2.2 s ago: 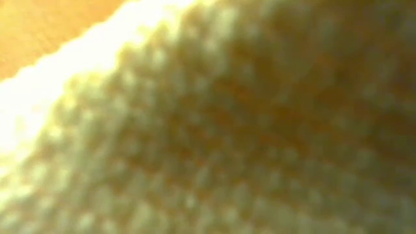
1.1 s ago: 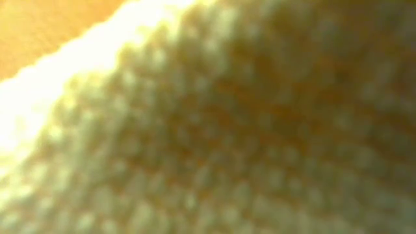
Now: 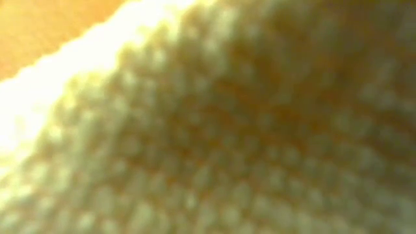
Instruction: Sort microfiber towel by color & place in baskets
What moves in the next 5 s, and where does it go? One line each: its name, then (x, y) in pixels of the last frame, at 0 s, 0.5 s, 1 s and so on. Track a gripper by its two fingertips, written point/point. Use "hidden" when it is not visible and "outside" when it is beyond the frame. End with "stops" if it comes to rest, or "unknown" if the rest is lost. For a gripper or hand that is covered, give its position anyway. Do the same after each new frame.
yellow microfiber towel: (221, 117) (221, 117) (221, 117) (216, 114) (213, 120) (209, 110) (209, 111) stops

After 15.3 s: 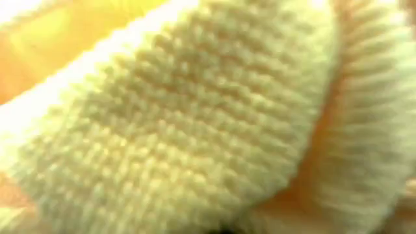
yellow microfiber towel: (212, 117) (214, 126) (255, 120) (273, 43) (296, 42) (318, 57) (333, 73) (333, 90) (322, 106) (315, 115) (315, 115)
teal microfiber towel: hidden hidden (150, 133) (165, 125) (166, 146) stops
left gripper: outside outside (162, 60)/(166, 56) (162, 60)/(166, 56) (162, 60)/(166, 56) (162, 59)/(166, 55) (164, 58)/(167, 54) (165, 65)/(169, 60) (165, 86)/(169, 81) (166, 100)/(169, 95) (169, 103)/(170, 98)
right gripper: outside (260, 110)/(276, 114) (289, 75)/(300, 78) outside (306, 10)/(311, 14) (322, 27)/(327, 31) (333, 46)/(338, 50) (330, 73)/(334, 76) (315, 103)/(320, 104) (306, 120)/(311, 120) (305, 117)/(309, 118)

